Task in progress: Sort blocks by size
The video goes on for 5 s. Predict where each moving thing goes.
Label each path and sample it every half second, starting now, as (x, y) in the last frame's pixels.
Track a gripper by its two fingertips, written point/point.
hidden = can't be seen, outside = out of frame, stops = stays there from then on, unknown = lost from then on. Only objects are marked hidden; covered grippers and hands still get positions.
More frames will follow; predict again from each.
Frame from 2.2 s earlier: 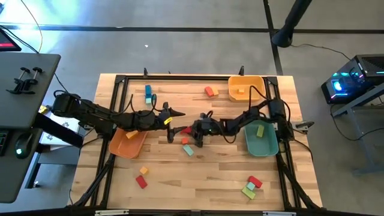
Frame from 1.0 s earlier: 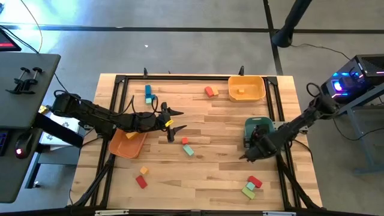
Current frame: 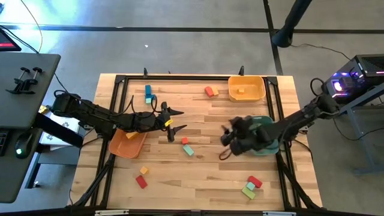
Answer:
robot's left gripper: (184, 113)/(187, 125) (184, 113)/(187, 125) (185, 113)/(187, 125) (185, 114)/(187, 125) (183, 123)/(184, 134) (175, 121)/(177, 132) (179, 123)/(180, 136) (193, 125)/(195, 138) (178, 127)/(180, 140) (151, 108)/(160, 116) (144, 85)/(154, 89)
robot's right gripper: (221, 126)/(228, 121) (208, 126)/(212, 120) (207, 128)/(210, 121) (205, 130)/(208, 122) (204, 132)/(205, 123) (204, 136)/(204, 127) (201, 143)/(200, 134) (201, 144)/(200, 135) (201, 144)/(200, 135) (201, 146)/(200, 137) (201, 147)/(200, 139)

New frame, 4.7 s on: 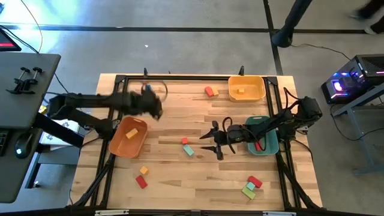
long blue block: (148, 91) (148, 91) (147, 91) (146, 89) hidden hidden hidden (131, 140) stops
robot's left gripper: (146, 98)/(155, 104) (144, 85)/(153, 88) (143, 90)/(151, 92) (145, 89)/(148, 90) (147, 106)/(150, 108) (133, 139)/(136, 142) (131, 140)/(135, 143) (135, 130)/(142, 135) (167, 114)/(172, 120) (198, 119)/(200, 126) (201, 117)/(203, 125)
robot's right gripper: (201, 147)/(200, 139) (201, 148)/(200, 139) (201, 148)/(200, 139) (201, 148)/(200, 139) (201, 147)/(200, 139) (200, 146)/(199, 138) (200, 146)/(199, 137) (200, 146)/(199, 137) (203, 136)/(204, 127) (215, 124)/(218, 116) (208, 130)/(210, 122)

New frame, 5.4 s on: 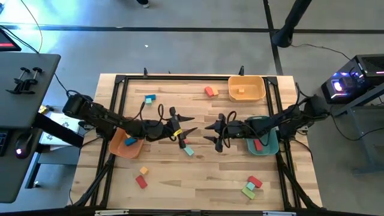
small red cube: (185, 140) (185, 140) (185, 140) (185, 140) (185, 140) (185, 140) (184, 139) (184, 136) (183, 134) stops
robot's left gripper: (195, 119)/(197, 127) (194, 118)/(197, 126) (197, 113)/(199, 121) (190, 103)/(192, 110) (185, 112)/(188, 119) (181, 114)/(184, 122) stops
robot's right gripper: (204, 137)/(205, 129) (207, 123)/(210, 115) (215, 105)/(219, 98) (204, 134)/(203, 126) (188, 144)/(186, 136) (186, 144)/(185, 137) (185, 143)/(183, 138) (184, 137)/(184, 131) stops

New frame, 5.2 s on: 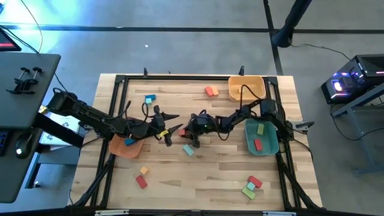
small red cube: (182, 132) hidden hidden hidden hidden hidden hidden (245, 95) stops
robot's left gripper: (180, 116)/(183, 124) (179, 115)/(182, 122) (178, 110)/(182, 118) (178, 109)/(182, 116) (178, 109)/(182, 117) (178, 111)/(182, 118) (178, 112)/(182, 119) (178, 111)/(182, 118) (178, 107)/(183, 113) (177, 101)/(182, 105) (174, 91)/(179, 95)
robot's right gripper: (183, 136)/(183, 131) (201, 118)/(203, 113) (242, 92)/(246, 90) (240, 91)/(245, 89) (241, 86)/(247, 83) (228, 103)/(232, 98) (212, 131)/(213, 125) (211, 122)/(214, 116) (213, 112)/(217, 107) (206, 109)/(209, 104) (209, 93)/(213, 89)

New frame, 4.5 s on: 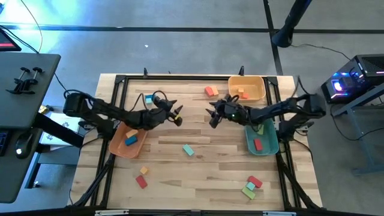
long orange block: (215, 91) (215, 91) hidden (215, 91) hidden hidden hidden hidden hidden hidden (251, 130)
robot's left gripper: (177, 101)/(182, 105) (174, 91)/(179, 95) (173, 82)/(179, 86) (174, 76)/(179, 80) (174, 79)/(179, 83) (177, 84)/(183, 89) (175, 94)/(180, 99) (178, 105)/(183, 111) (179, 103)/(183, 109) stops
robot's right gripper: (206, 109)/(209, 104) (209, 93)/(213, 89) (212, 83)/(217, 79) (211, 84)/(215, 81) (214, 89)/(214, 89) (218, 98)/(218, 97) (221, 117)/(221, 117) (217, 128)/(219, 122) (213, 132)/(215, 124) (217, 129)/(219, 124) (250, 133)/(253, 130)

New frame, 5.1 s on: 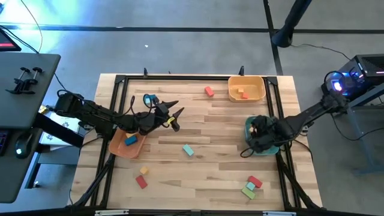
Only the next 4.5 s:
long red block: (255, 181) (255, 181) (255, 181) (255, 181) (255, 181) (255, 181) (255, 181) (255, 181) (246, 176) (221, 161)
robot's left gripper: (179, 101)/(184, 107) (179, 99)/(184, 105) (179, 99)/(184, 105) (183, 104)/(187, 111) (187, 124)/(188, 133) (193, 143)/(192, 151) (202, 152)/(200, 160) (201, 148)/(200, 156) (202, 146)/(201, 155) (204, 149)/(203, 158)
robot's right gripper: (253, 132)/(257, 129) (254, 130)/(258, 128) (251, 128)/(257, 126) (241, 131)/(245, 126) (231, 157)/(233, 151) (223, 155)/(224, 149) (219, 163)/(219, 157) (259, 187)/(261, 181) (254, 179)/(255, 176) (224, 159)/(225, 156)

